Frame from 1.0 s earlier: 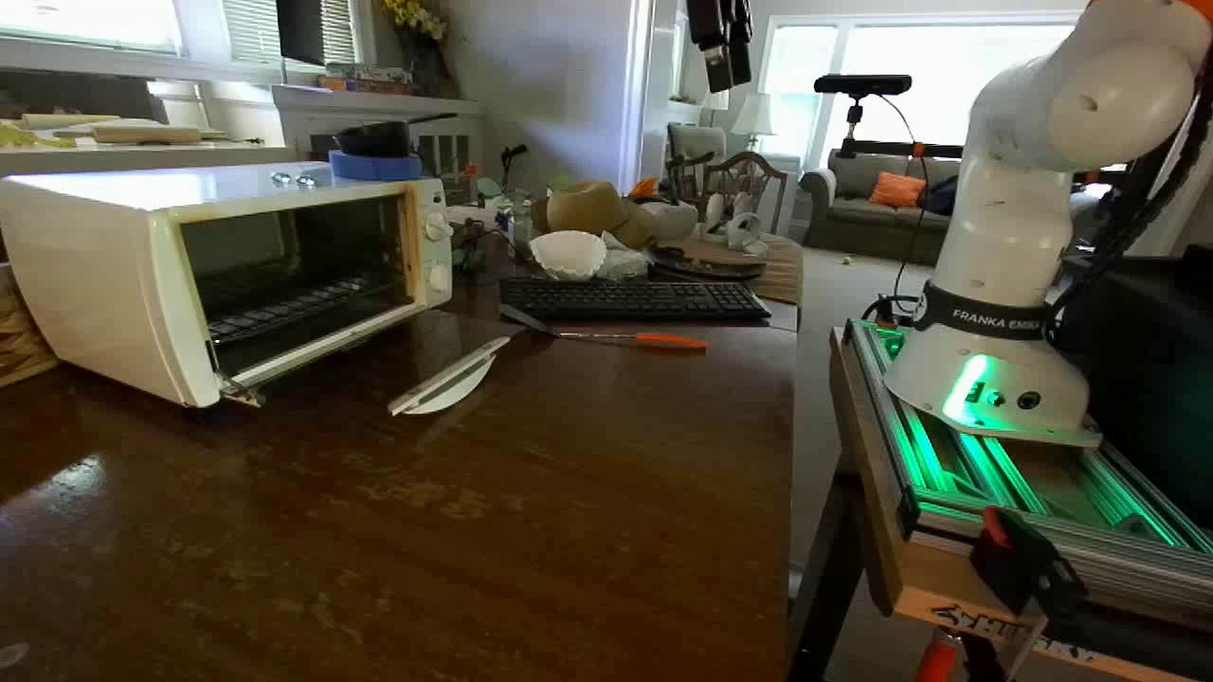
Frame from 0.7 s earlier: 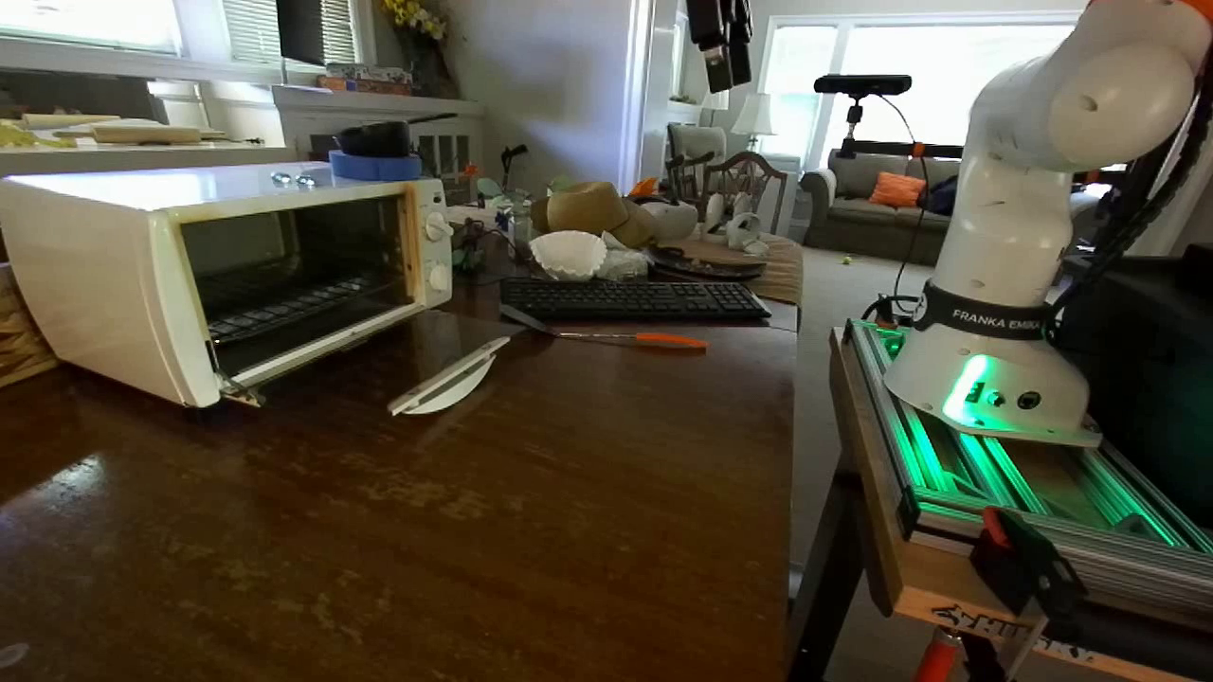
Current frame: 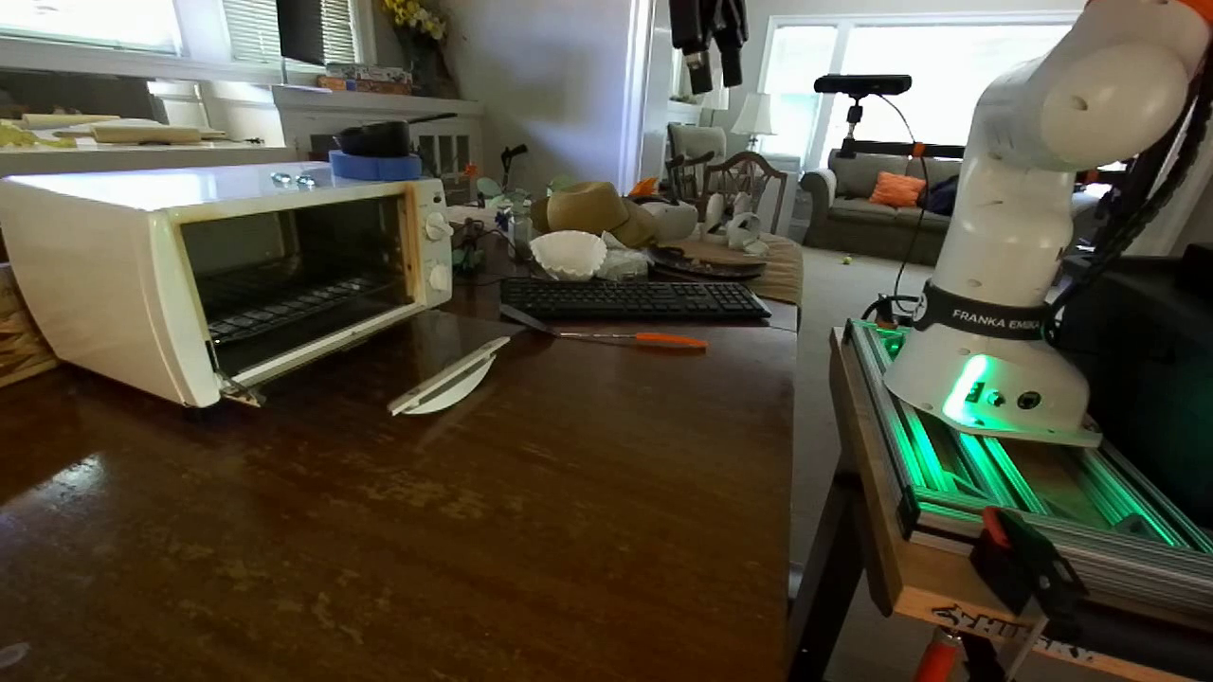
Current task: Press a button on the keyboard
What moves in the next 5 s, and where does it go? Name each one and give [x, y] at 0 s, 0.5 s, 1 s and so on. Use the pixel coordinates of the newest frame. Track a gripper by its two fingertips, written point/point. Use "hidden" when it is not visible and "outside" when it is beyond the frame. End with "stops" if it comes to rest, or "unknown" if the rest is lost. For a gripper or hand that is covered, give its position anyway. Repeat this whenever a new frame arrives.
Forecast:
gripper: [732, 87]/[705, 95] [714, 124]/[676, 129] [677, 177]/[664, 177] [678, 214]/[678, 214] [680, 220]/[680, 220] [677, 228]/[677, 228] [661, 246]/[660, 246] [654, 268]/[654, 268] [646, 277]/[646, 277] stops

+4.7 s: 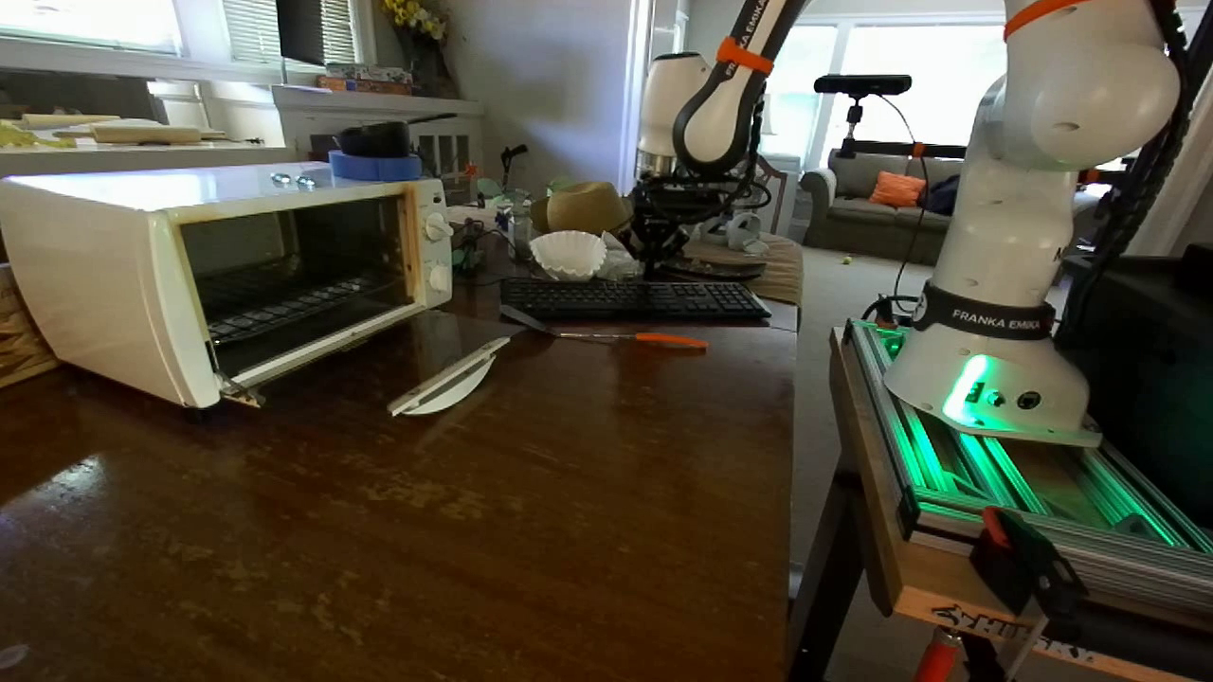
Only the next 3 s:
gripper: [647, 279]/[646, 279] [648, 282]/[648, 282] [648, 283]/[648, 283] [648, 282]/[648, 282] [665, 248]/[664, 248] [699, 201]/[672, 205] [716, 175]/[684, 182]

